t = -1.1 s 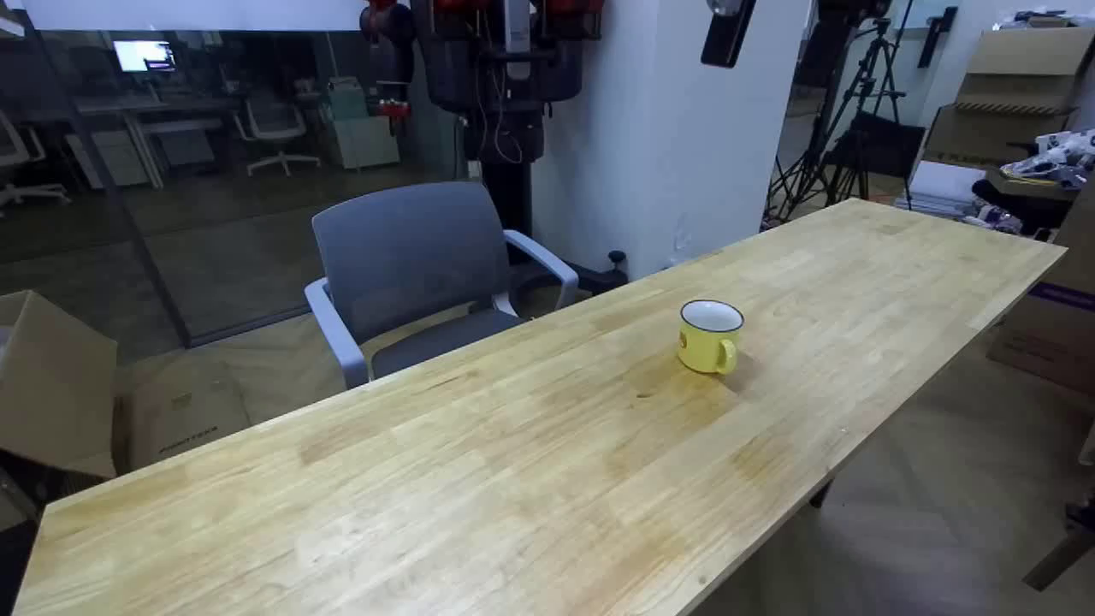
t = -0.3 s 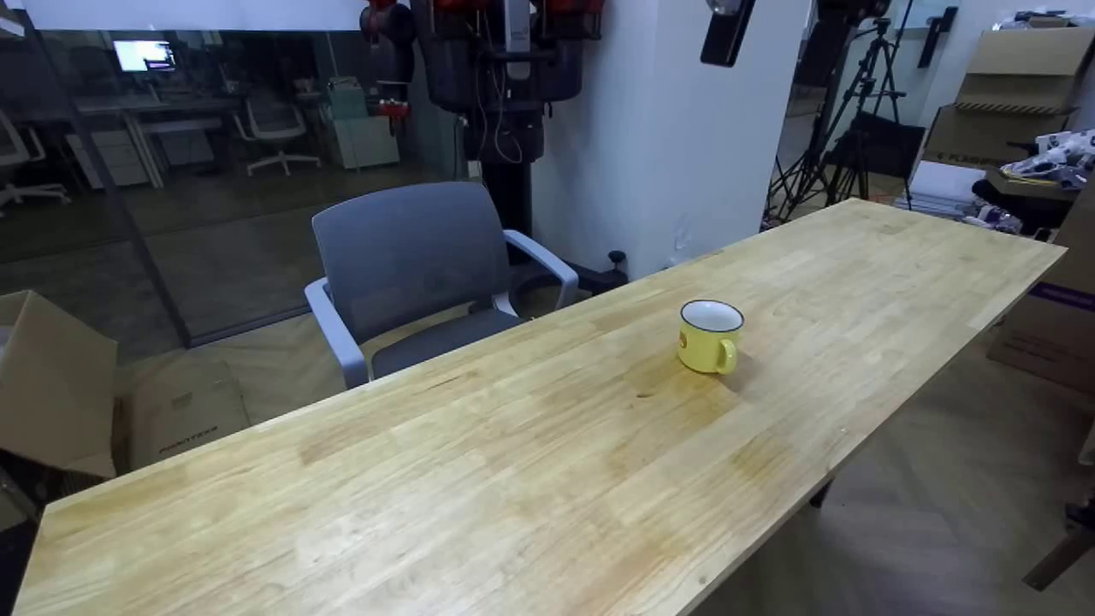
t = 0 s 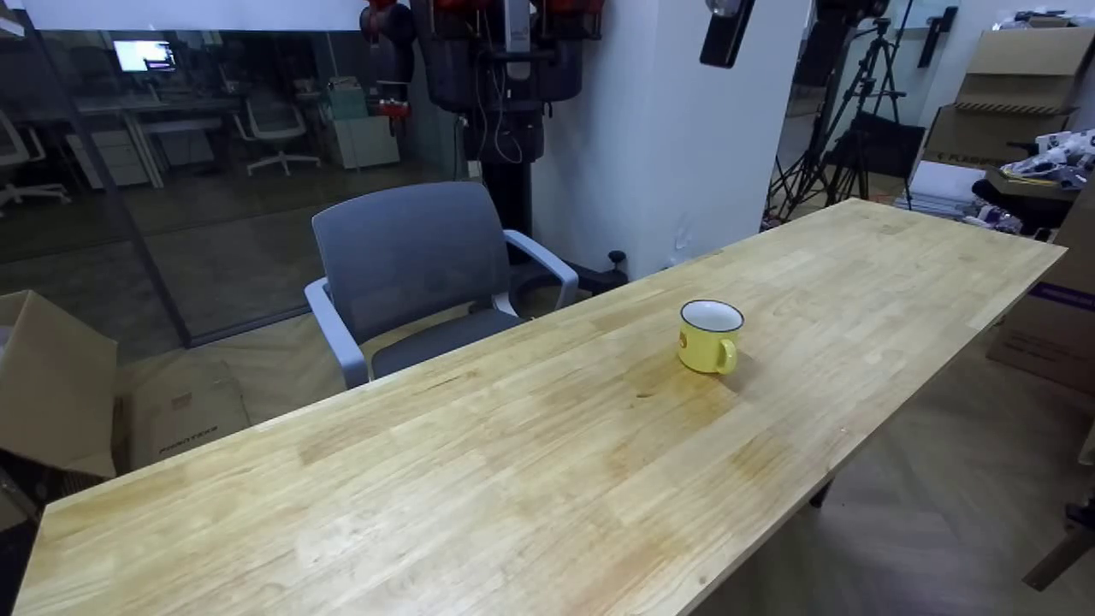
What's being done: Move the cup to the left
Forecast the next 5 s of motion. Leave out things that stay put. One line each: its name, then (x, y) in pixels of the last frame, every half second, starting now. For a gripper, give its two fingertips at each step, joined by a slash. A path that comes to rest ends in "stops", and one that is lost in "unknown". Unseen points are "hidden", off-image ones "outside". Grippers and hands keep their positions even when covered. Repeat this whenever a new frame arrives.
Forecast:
gripper: (801, 80)/(714, 60) (792, 78)/(724, 96) (788, 98)/(724, 121) (776, 151)/(718, 163) (779, 214)/(726, 225) (780, 219)/(727, 234) (752, 249)/(698, 251) (735, 287)/(681, 287) (728, 308)/(675, 308) (722, 323)/(672, 325) (701, 327)/(677, 328)

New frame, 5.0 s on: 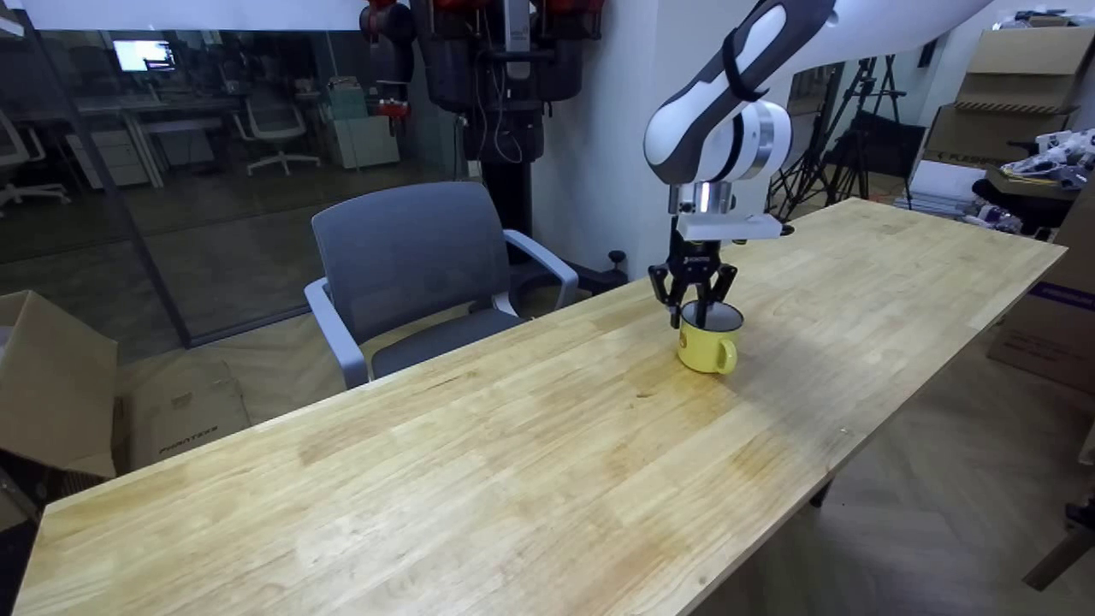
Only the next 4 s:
yellow enamel mug: (708, 337) (713, 329) (712, 329) (708, 332) (687, 349) (678, 372) (681, 397) (684, 405) (687, 414)
gripper: (701, 327)/(677, 328) (691, 322)/(685, 322) (692, 321)/(686, 322) (687, 324)/(681, 325) (660, 344)/(654, 345) (652, 356)/(645, 356) (657, 398)/(649, 398) (666, 401)/(658, 401) (686, 399)/(650, 395)

